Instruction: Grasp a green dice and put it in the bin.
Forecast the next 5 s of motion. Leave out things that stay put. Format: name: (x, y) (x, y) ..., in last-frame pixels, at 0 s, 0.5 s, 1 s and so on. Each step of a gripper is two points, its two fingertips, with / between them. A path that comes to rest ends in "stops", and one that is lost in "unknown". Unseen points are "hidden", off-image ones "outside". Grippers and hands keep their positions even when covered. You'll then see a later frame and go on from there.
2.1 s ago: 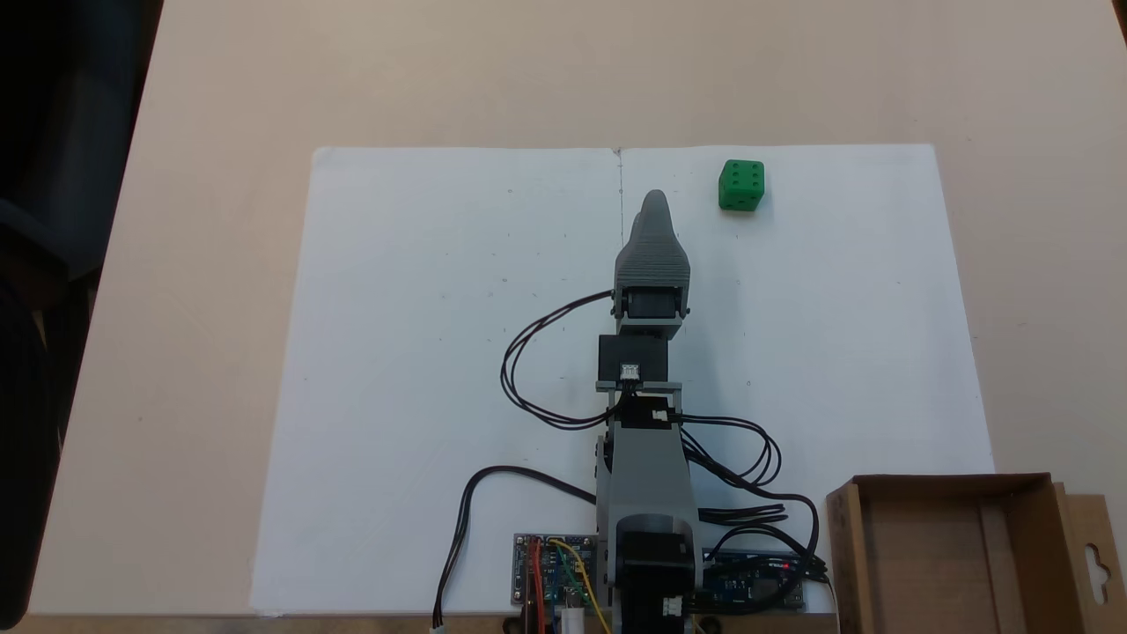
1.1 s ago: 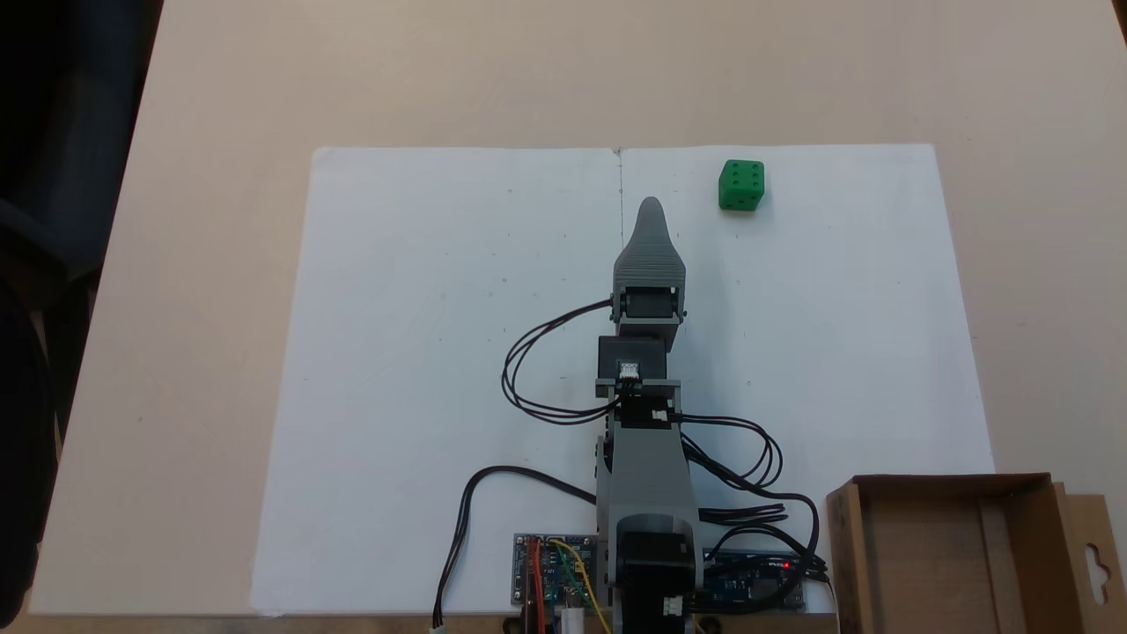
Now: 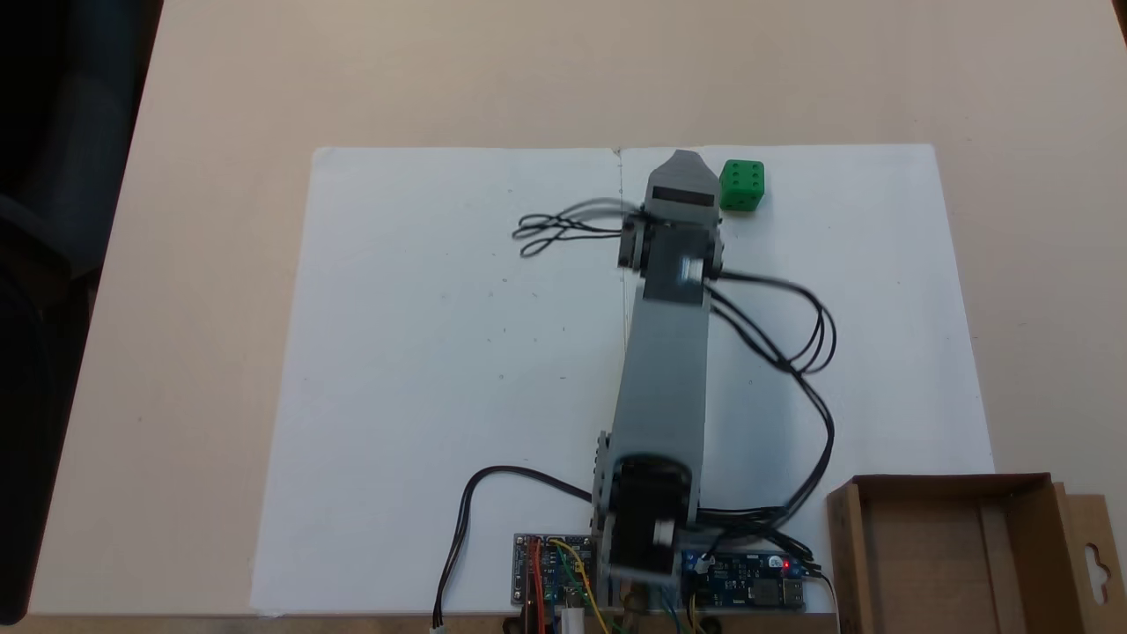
gripper: (686, 65)/(676, 132) (739, 56)/(721, 126) (783, 48)/(749, 112) (828, 41)/(784, 97) (819, 58)/(777, 109) (785, 67)/(748, 117) (786, 83)/(750, 130) (797, 77)/(759, 124) (793, 87)/(756, 133) (793, 86)/(756, 131) (796, 89)/(765, 126)

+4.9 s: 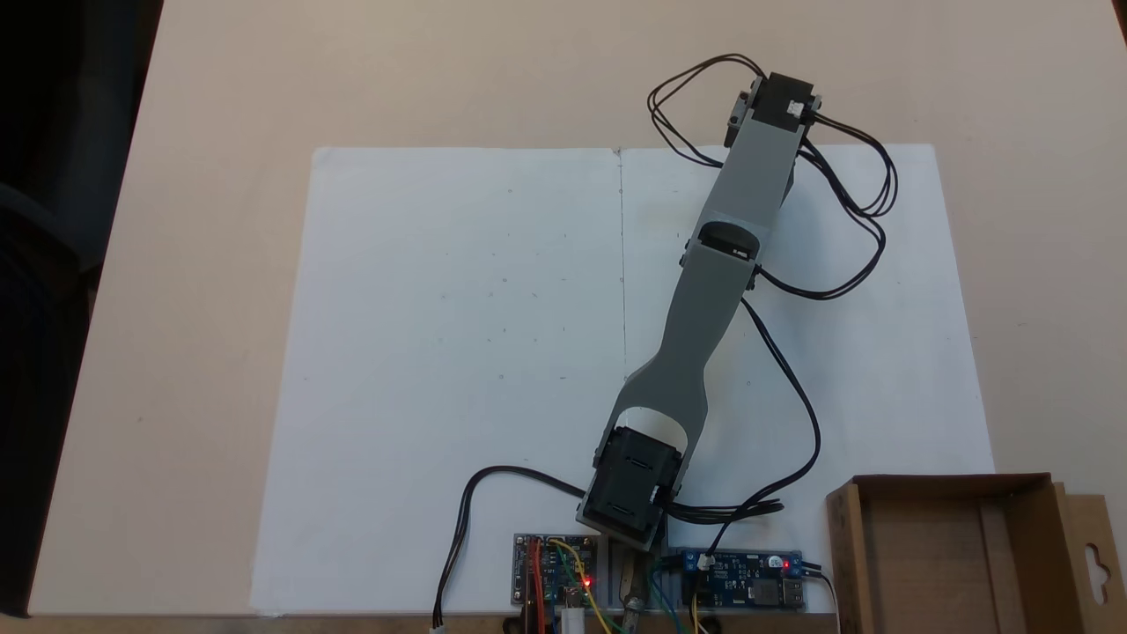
gripper: (797, 87)/(763, 128) (793, 92)/(767, 123) (788, 89)/(762, 121) (774, 97)/(756, 120) (935, 46)/(904, 75) outside/(1125, 235) outside/(1124, 475) (1105, 574)/(1057, 556) outside/(1086, 562) outside/(1114, 552) outside

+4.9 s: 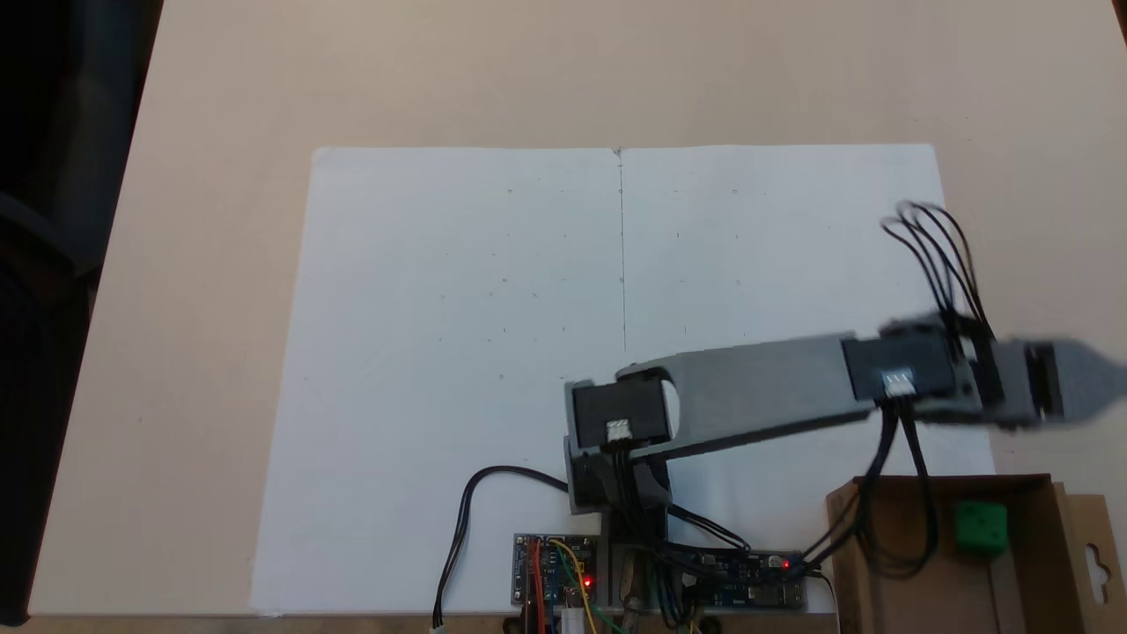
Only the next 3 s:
gripper: outside outside/(883, 59) (626, 73)/(631, 134) (645, 202)/(637, 249) (654, 203)/(642, 233) (660, 198)/(647, 216) (665, 208)/(651, 208)

